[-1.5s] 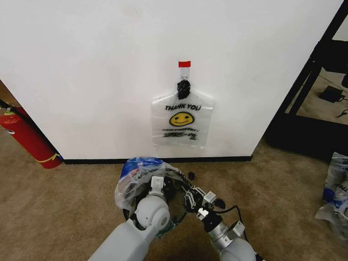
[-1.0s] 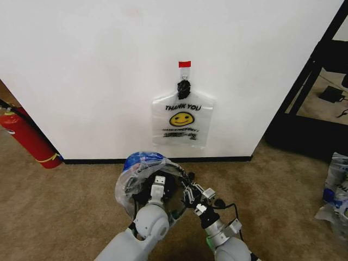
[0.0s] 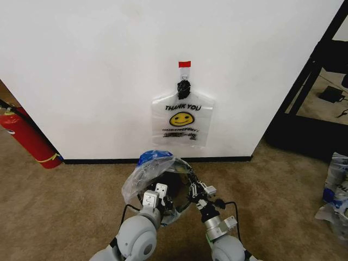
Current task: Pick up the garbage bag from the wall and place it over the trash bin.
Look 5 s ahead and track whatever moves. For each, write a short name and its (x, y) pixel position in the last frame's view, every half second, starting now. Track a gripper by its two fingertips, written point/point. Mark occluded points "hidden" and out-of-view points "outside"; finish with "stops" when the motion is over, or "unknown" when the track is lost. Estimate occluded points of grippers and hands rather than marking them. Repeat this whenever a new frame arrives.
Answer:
translucent smiley-print garbage bag: (159, 186) (167, 180) (175, 173) (178, 171) (179, 170) (178, 170) (176, 170) (175, 169) (177, 166) (178, 163) (179, 162)
red trash bin: (164, 189) (171, 181) (178, 173) (180, 171) (182, 170) (182, 170) (179, 171) (179, 170) (181, 167) (183, 163) (183, 162)
robot's left gripper: (169, 193)/(169, 193) (166, 183)/(166, 183) (137, 165)/(147, 166) (137, 174)/(158, 176) (144, 168)/(155, 169) (146, 166)/(146, 166) (141, 168)/(141, 168) (142, 169)/(142, 169) (138, 169)/(148, 170) (136, 180)/(156, 182) (154, 183)/(169, 187)
robot's right gripper: (189, 171)/(189, 171) (198, 170)/(198, 170) (205, 165)/(204, 165) (208, 163)/(208, 163) (208, 165)/(208, 164) (206, 167)/(206, 167) (204, 168)/(203, 168) (203, 166)/(203, 166) (205, 162)/(205, 162) stops

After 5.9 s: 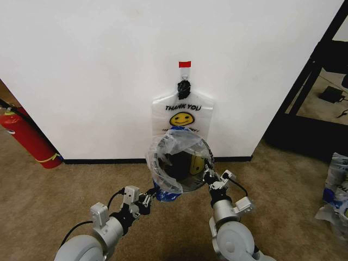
translucent smiley-print garbage bag: (180, 163) (179, 162) (177, 162) (177, 164) (176, 169) (167, 194) (168, 199) (165, 203) (164, 203) (164, 193) (172, 170)
red trash bin: (184, 162) (182, 162) (181, 162) (180, 164) (178, 170) (169, 196) (168, 201) (165, 204) (162, 204) (164, 193) (174, 170)
robot's left gripper: (158, 188)/(158, 188) (151, 183)/(151, 183) (151, 193)/(156, 195) (141, 188)/(156, 195) (112, 164)/(133, 170) (121, 141)/(138, 152) (130, 150)/(145, 162) (131, 153)/(147, 165) (126, 157)/(141, 168) (117, 147)/(133, 155) (101, 174)/(120, 181)
robot's right gripper: (207, 160)/(207, 160) (202, 164)/(202, 164) (202, 160)/(202, 160) (202, 161)/(202, 161) (202, 166)/(202, 166) (188, 178)/(188, 178) (189, 177)/(189, 177) (185, 178)/(185, 178) (183, 177)/(183, 178) (187, 173)/(187, 173) (199, 159)/(199, 159)

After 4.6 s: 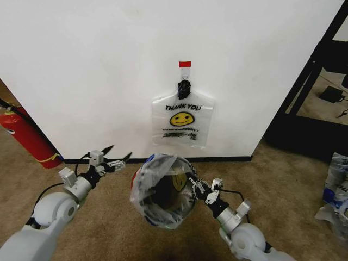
translucent smiley-print garbage bag: (164, 190) (175, 165) (179, 164) (176, 165) (174, 167) (171, 169) (177, 184) (180, 193) stops
red trash bin: (164, 190) (177, 165) (181, 164) (178, 165) (176, 167) (173, 169) (178, 186) (180, 195) stops
robot's left gripper: (110, 146)/(127, 151) (106, 182)/(125, 190) (127, 185)/(146, 194) (134, 188)/(154, 195) (132, 189)/(152, 197) (119, 192)/(138, 199) (104, 194)/(125, 198) (107, 194)/(127, 197) (108, 194)/(129, 197) (107, 195)/(128, 199) (108, 197)/(129, 200)
robot's right gripper: (188, 171)/(188, 171) (201, 158)/(201, 157) (204, 159)/(204, 159) (201, 160)/(201, 160) (196, 164)/(196, 164) (197, 167)/(197, 167) (200, 183)/(200, 183) (203, 191)/(199, 189) (212, 199)/(198, 192) (220, 206)/(200, 201) (218, 198)/(199, 197)

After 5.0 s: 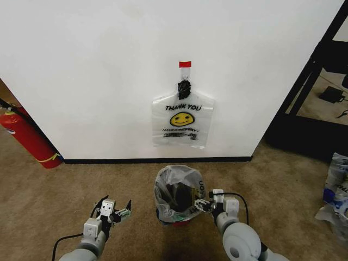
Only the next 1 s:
robot's right gripper: (218, 198)/(199, 197) (214, 184)/(196, 188) (222, 164)/(213, 169)

